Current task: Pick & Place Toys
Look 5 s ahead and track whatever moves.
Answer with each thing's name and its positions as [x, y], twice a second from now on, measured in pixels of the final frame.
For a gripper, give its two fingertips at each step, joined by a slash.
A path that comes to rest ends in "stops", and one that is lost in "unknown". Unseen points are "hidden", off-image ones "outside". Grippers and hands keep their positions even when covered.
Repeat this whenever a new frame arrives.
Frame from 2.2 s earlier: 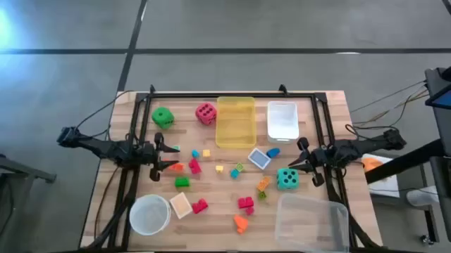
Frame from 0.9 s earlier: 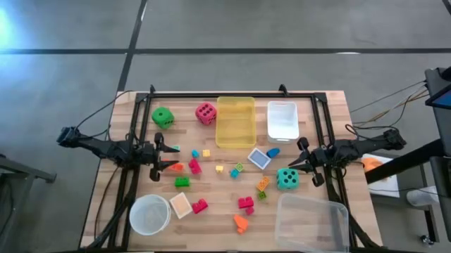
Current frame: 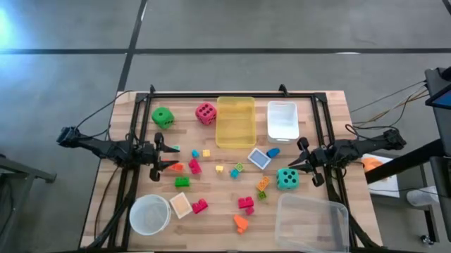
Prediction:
robot's left gripper: [180, 153]/[179, 163] [180, 153]/[179, 163] [180, 153]/[179, 162] [179, 149]/[177, 156] [177, 145]/[175, 153] [180, 151]/[182, 158] [178, 153]/[181, 160] [171, 155]/[173, 164] [157, 159]/[164, 164] [156, 159]/[164, 164] [160, 157]/[168, 162]
robot's right gripper: [288, 168]/[288, 167] [288, 168]/[288, 167] [291, 166]/[290, 164] [294, 163]/[293, 161] [297, 152]/[297, 150] [278, 155]/[278, 153] [271, 157]/[271, 155] stops

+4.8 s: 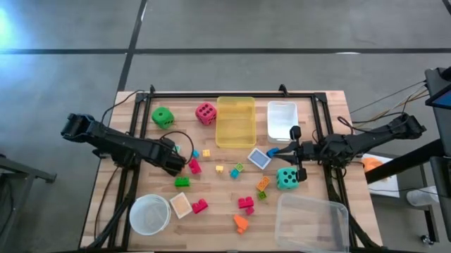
long red-orange brick: hidden hidden hidden hidden hidden hidden hidden [202, 149] [217, 138] [223, 127] [224, 118]
robot's left gripper: [158, 157]/[166, 162] [160, 157]/[167, 162] [157, 159]/[165, 164] [157, 160]/[165, 164] [158, 162]/[165, 166] [162, 164]/[162, 164] [169, 159]/[169, 159] [196, 142]/[196, 142] [212, 129]/[212, 129] [226, 122]/[226, 122] [226, 114]/[226, 114]
robot's right gripper: [272, 156]/[272, 154] [272, 156]/[272, 154] [268, 158]/[268, 156] [260, 163]/[260, 151] [259, 163]/[259, 147] [259, 163]/[259, 147] [259, 163]/[259, 148] [259, 153]/[262, 139] [260, 155]/[262, 142] stops

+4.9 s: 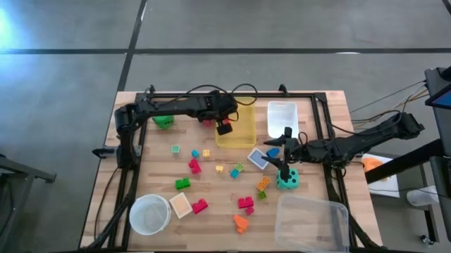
long red-orange brick: [223, 117] [224, 123] [225, 128] [224, 132] [223, 134] stops
robot's left gripper: [225, 113]/[225, 113] [228, 120]/[228, 120] [225, 125]/[225, 125] [224, 126]/[224, 126] [224, 127]/[224, 127] [223, 128]/[223, 128] [223, 125]/[223, 129] [223, 123]/[223, 130] [218, 120]/[219, 129] [206, 106]/[211, 115] [202, 103]/[207, 111]

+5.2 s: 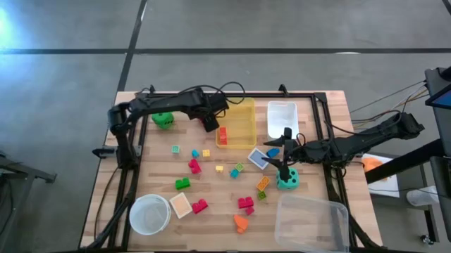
large pink die: [206, 114] [206, 114] [206, 114] hidden hidden hidden hidden hidden [204, 118] [216, 137] [224, 151]
robot's left gripper: [203, 105]/[207, 114] [205, 110]/[209, 118] [204, 106]/[210, 118] [201, 107]/[208, 121] [201, 109]/[206, 121] [201, 112]/[204, 119] [197, 112]/[200, 118] [194, 113]/[197, 117] [198, 118]/[200, 121] [209, 136]/[210, 138] [217, 151]/[217, 151]
robot's right gripper: [261, 158]/[263, 145] [261, 158]/[263, 145] [261, 158]/[263, 145] [261, 158]/[263, 145] [261, 158]/[263, 145] [261, 158]/[263, 145] [261, 158]/[263, 145] [261, 158]/[263, 145] [261, 165]/[261, 151] [251, 167]/[251, 152] [240, 168]/[239, 153]

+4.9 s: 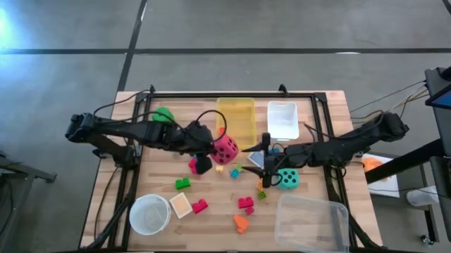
large pink die: [224, 150] [225, 156] [228, 161] [219, 162] [221, 166] [226, 165] [224, 162] [222, 159] stops
small yellow cube: [219, 169] [219, 169] hidden hidden hidden hidden hidden [205, 166] stops
small light green cube: [240, 167] [240, 167] hidden hidden hidden hidden hidden hidden hidden [259, 177] [259, 177]
robot's left gripper: [216, 148]/[216, 150] [217, 155]/[217, 155] [221, 159]/[221, 160] [222, 162]/[222, 162] [219, 164]/[219, 164] [218, 161]/[218, 161] [216, 162]/[216, 162] [210, 159]/[210, 159] [204, 157]/[204, 157] [192, 145]/[192, 145] [189, 153]/[189, 153]
robot's right gripper: [241, 167]/[241, 152] [236, 168]/[234, 154] [236, 168]/[235, 154] [229, 165]/[228, 159] [231, 165]/[230, 161] [230, 164]/[230, 164] [231, 165]/[231, 165] [231, 170]/[231, 169] [223, 187]/[219, 175] [217, 171]/[214, 154] [222, 166]/[218, 150]

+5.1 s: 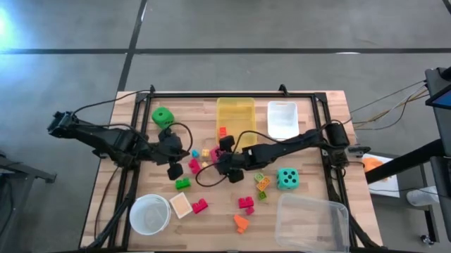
large pink die: [220, 157] [218, 155] [219, 155] [224, 156] [231, 159] [247, 171] [273, 193] [295, 213] [296, 227] stops
robot's right gripper: [222, 165]/[218, 149] [223, 163]/[218, 148] [222, 161]/[221, 153] [223, 162]/[222, 156] [228, 162]/[228, 157] [251, 176]/[251, 171] [282, 194]/[281, 190] [301, 215]/[301, 211] [296, 228]/[295, 224] stops

